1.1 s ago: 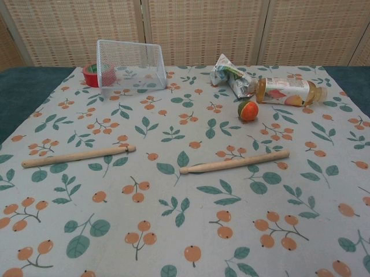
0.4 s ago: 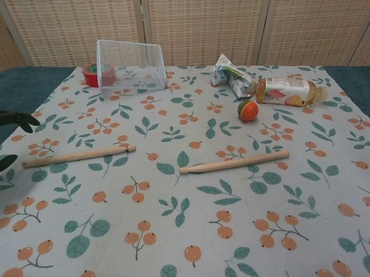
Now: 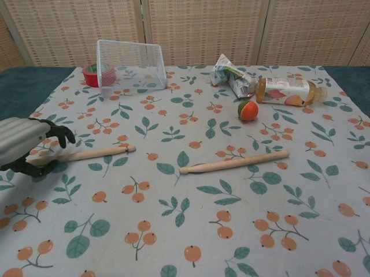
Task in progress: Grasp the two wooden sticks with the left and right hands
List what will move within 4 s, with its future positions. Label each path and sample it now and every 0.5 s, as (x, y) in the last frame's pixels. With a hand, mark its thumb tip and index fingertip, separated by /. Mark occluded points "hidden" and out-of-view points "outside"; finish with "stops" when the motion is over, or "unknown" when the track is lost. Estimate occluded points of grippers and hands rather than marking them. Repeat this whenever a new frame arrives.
wooden drumstick with dark band: (79, 156) (77, 158) (76, 155) (53, 140) (42, 136) stops
plain wooden drumstick: (235, 163) (235, 163) (235, 163) (235, 163) (235, 163) (237, 166) (239, 167) (240, 170) (238, 168)
left robot hand: (58, 162)/(74, 143) (60, 164)/(64, 156) (57, 162)/(61, 154) (31, 151)/(36, 142) (19, 147)/(25, 138) stops
right robot hand: outside outside outside (297, 161)/(273, 131) (258, 168)/(247, 154) (256, 167)/(251, 159) (257, 166)/(250, 161) (259, 174)/(253, 164) (257, 171)/(253, 162)

